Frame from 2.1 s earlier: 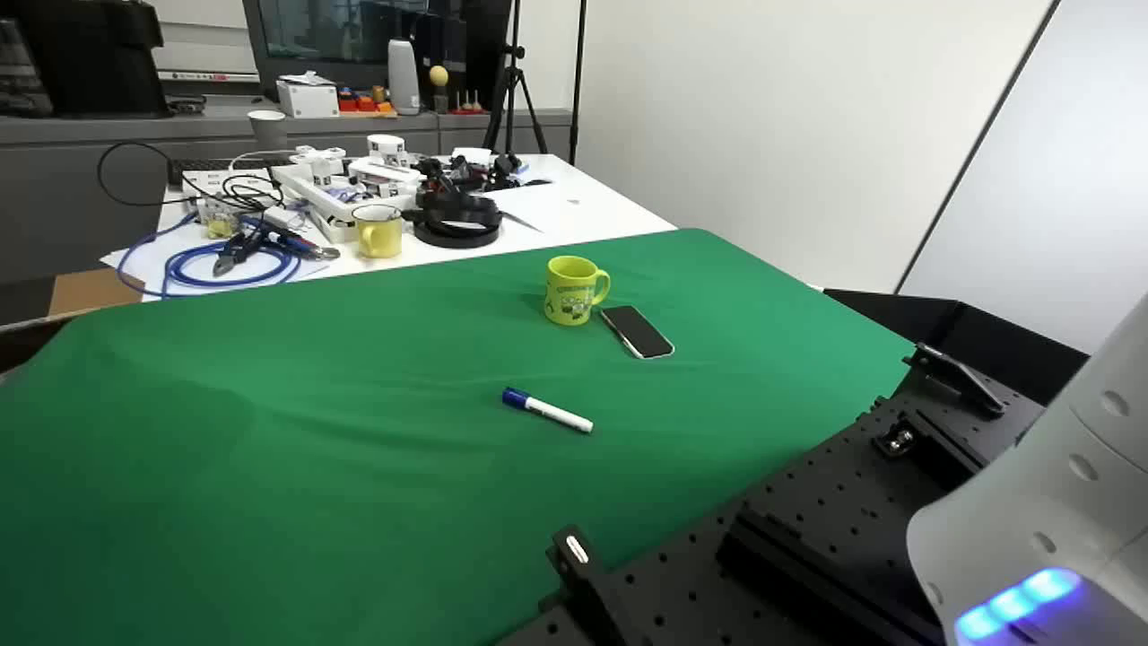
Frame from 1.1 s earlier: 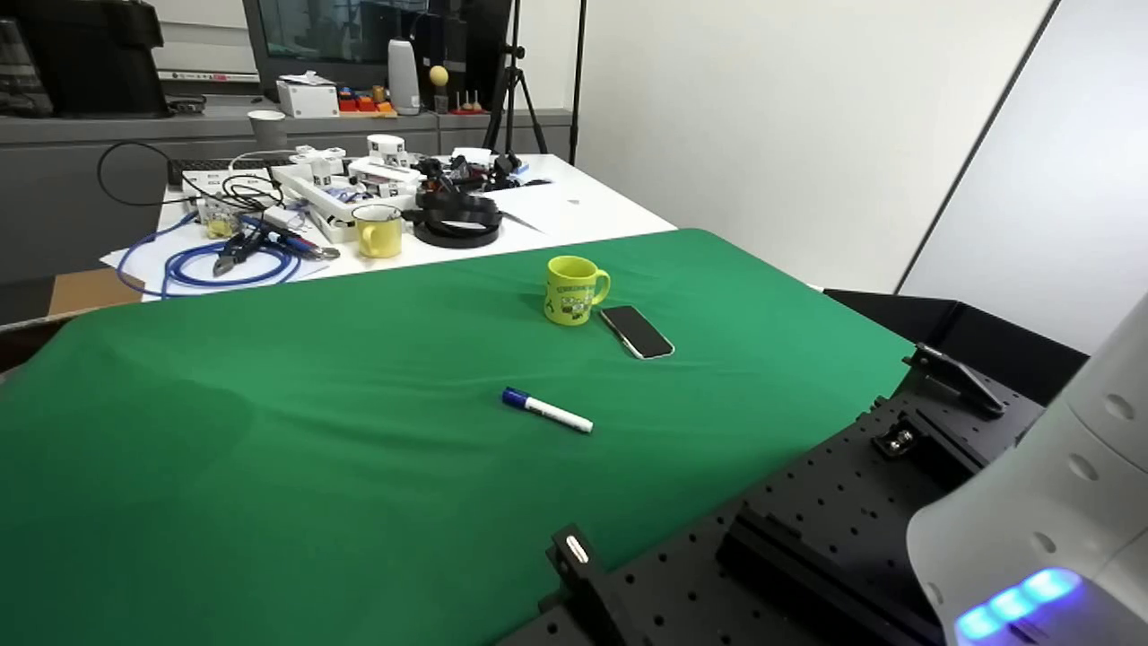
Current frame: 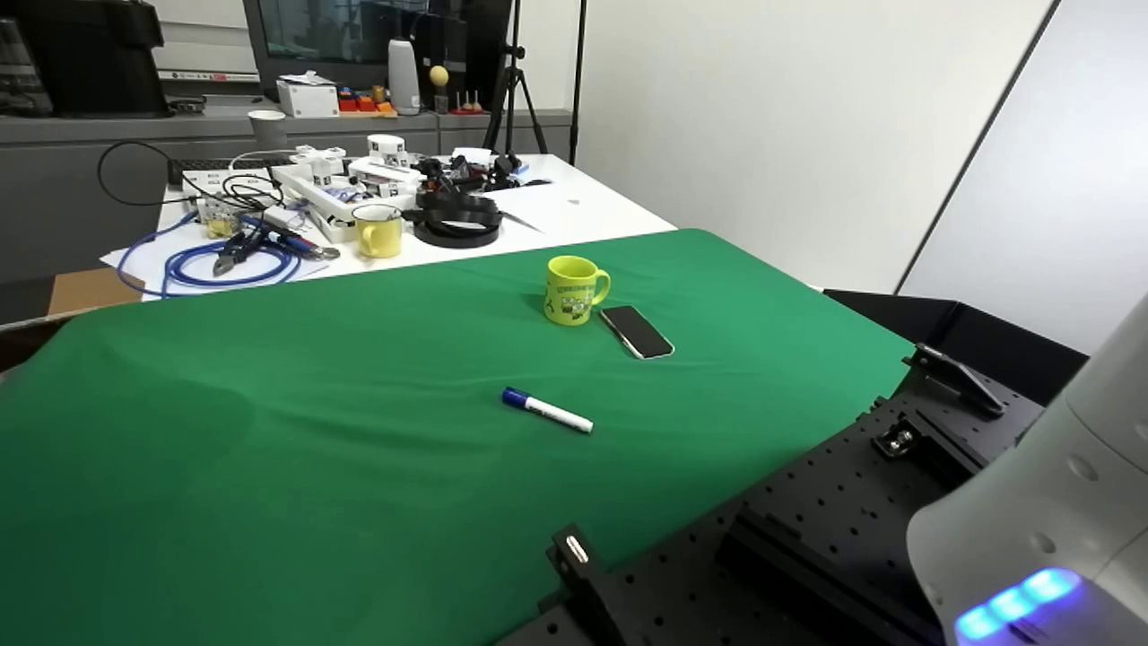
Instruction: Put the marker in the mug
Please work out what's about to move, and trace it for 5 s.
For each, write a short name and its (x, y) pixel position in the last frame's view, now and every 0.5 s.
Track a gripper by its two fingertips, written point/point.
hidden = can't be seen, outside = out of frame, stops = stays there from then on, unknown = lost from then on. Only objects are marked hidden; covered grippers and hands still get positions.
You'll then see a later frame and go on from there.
gripper: outside (642, 21)/(607, 23) (617, 170)/(588, 191) (603, 199)/(575, 221) (603, 198)/(575, 220) (586, 223)/(559, 251) (568, 280)/(545, 314) (543, 329)/(516, 361) (541, 359)/(500, 386) (536, 382)/(493, 411) (531, 395)/(497, 419)

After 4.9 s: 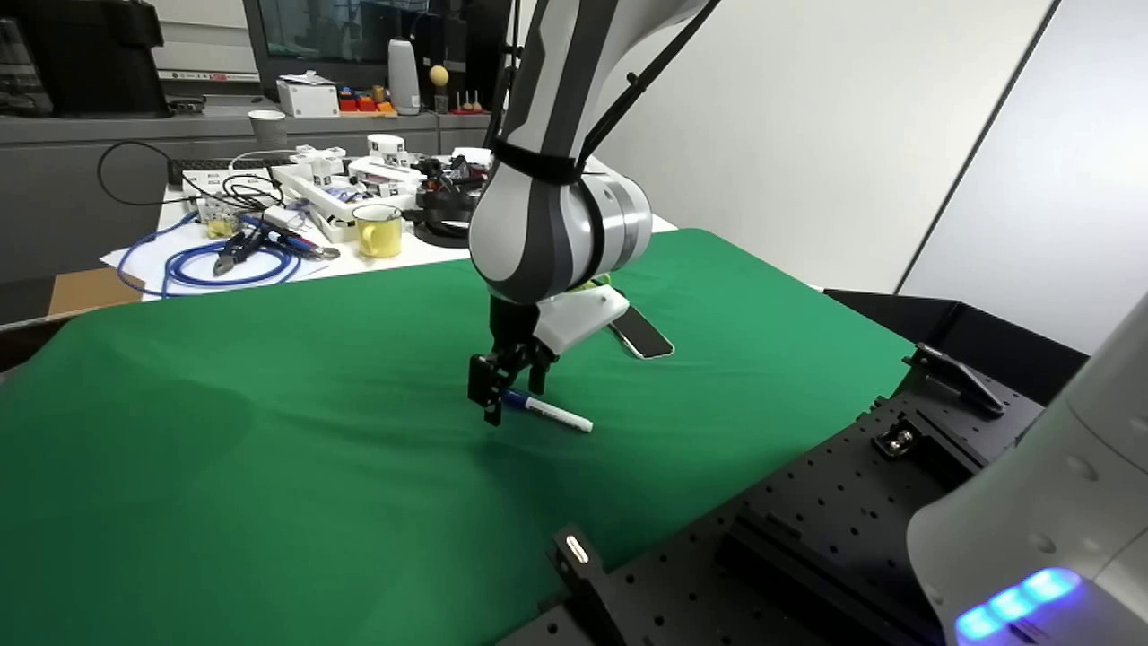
white marker with blue cap: (547, 409) (549, 415) (553, 401) (570, 349) (589, 275) (598, 225) (594, 210) (590, 210) (584, 206) (566, 185) (548, 161)
gripper: (533, 389)/(494, 417) (529, 404)/(512, 417) (532, 399)/(524, 405) (553, 325)/(545, 329) (576, 243)/(568, 246) (589, 199)/(581, 203) (580, 185)/(572, 189) (578, 189)/(570, 193) (578, 189)/(570, 193) (550, 156)/(542, 159) (540, 137)/(532, 139)

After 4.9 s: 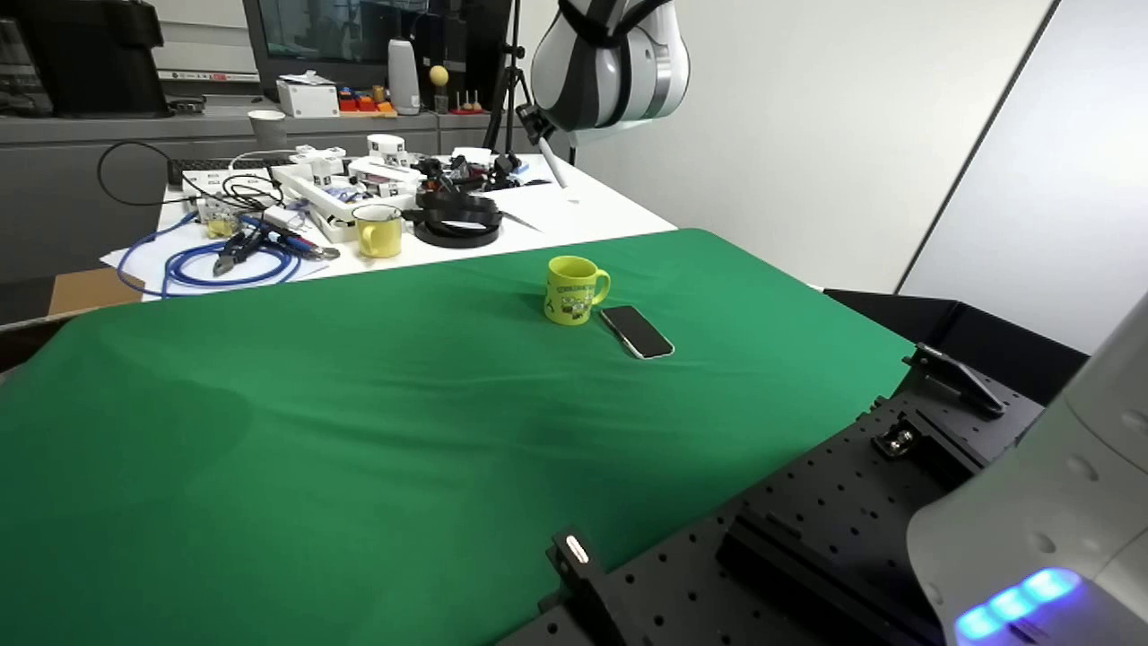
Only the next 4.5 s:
white marker with blue cap: (549, 156) (544, 174) (541, 189) (539, 201) (539, 212) (543, 224) (549, 235) (554, 247) (561, 262) (567, 276)
gripper: (541, 135)/(532, 137) (538, 152)/(529, 154) (532, 168)/(524, 170) (530, 181)/(522, 183) (531, 192)/(523, 194) (535, 203)/(527, 205) (539, 215)/(532, 218) (545, 229)/(537, 232) (557, 246)/(541, 252) (567, 213)/(531, 225)

